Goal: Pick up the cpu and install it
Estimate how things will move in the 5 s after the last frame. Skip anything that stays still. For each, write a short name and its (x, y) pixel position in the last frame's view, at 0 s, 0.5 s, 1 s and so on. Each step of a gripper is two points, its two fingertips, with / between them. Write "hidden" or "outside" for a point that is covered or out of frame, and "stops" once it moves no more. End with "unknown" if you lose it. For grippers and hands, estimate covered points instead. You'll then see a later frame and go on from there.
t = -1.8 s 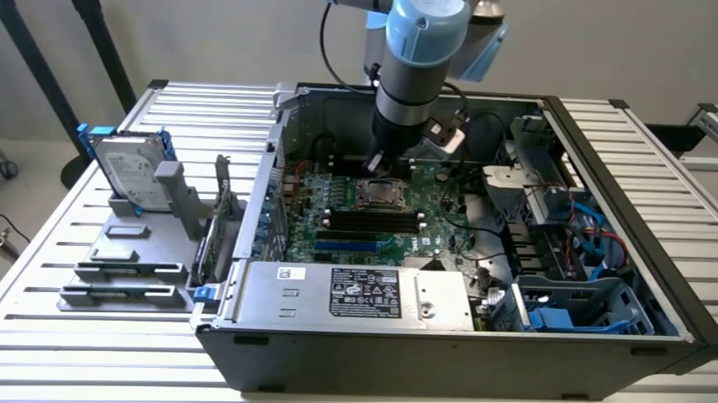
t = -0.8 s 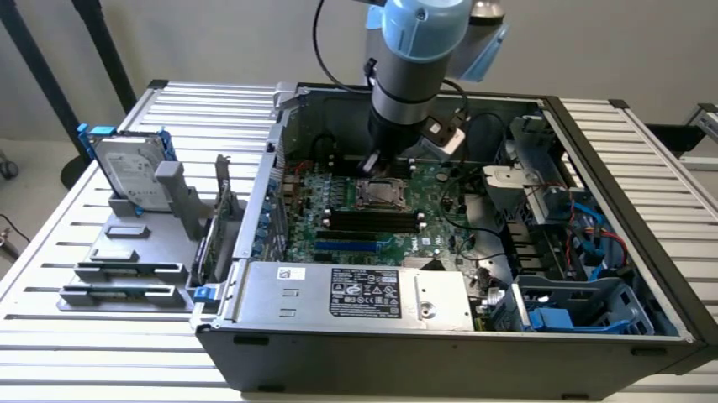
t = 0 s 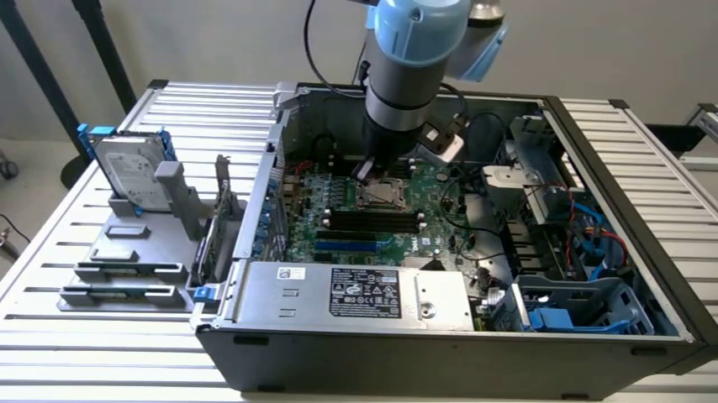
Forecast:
gripper: (378, 180)/(379, 178) (378, 182)/(379, 180) (377, 185)/(378, 183) (375, 188)/(376, 187) (370, 189)/(371, 188) (364, 189)/(366, 187) stops

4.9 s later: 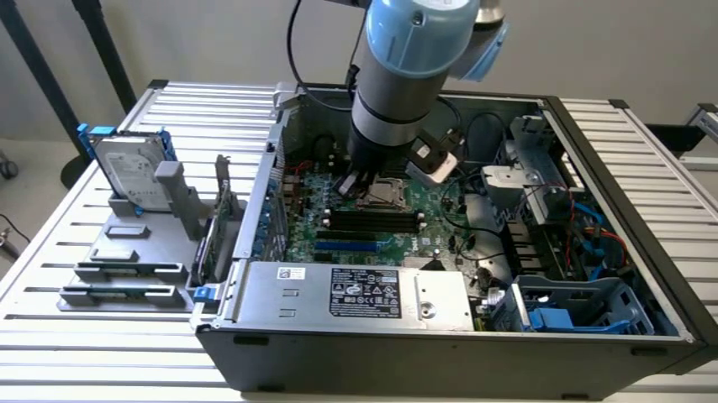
gripper: (362, 192)/(363, 191) (362, 193)/(362, 193) (360, 193)/(360, 193) (358, 194)/(358, 193) (355, 195)/(355, 195) (354, 197)/(354, 196) (355, 198)/(355, 198) stops

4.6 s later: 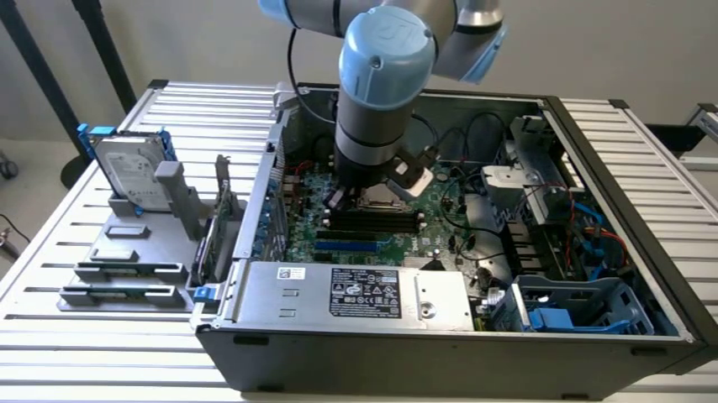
gripper: (353, 202)/(354, 202) (352, 203)/(352, 203) (353, 204)/(353, 203) (353, 204)/(353, 203) (353, 204)/(353, 204) (353, 204)/(353, 203) (353, 197)/(353, 197) (353, 189)/(353, 189) stops

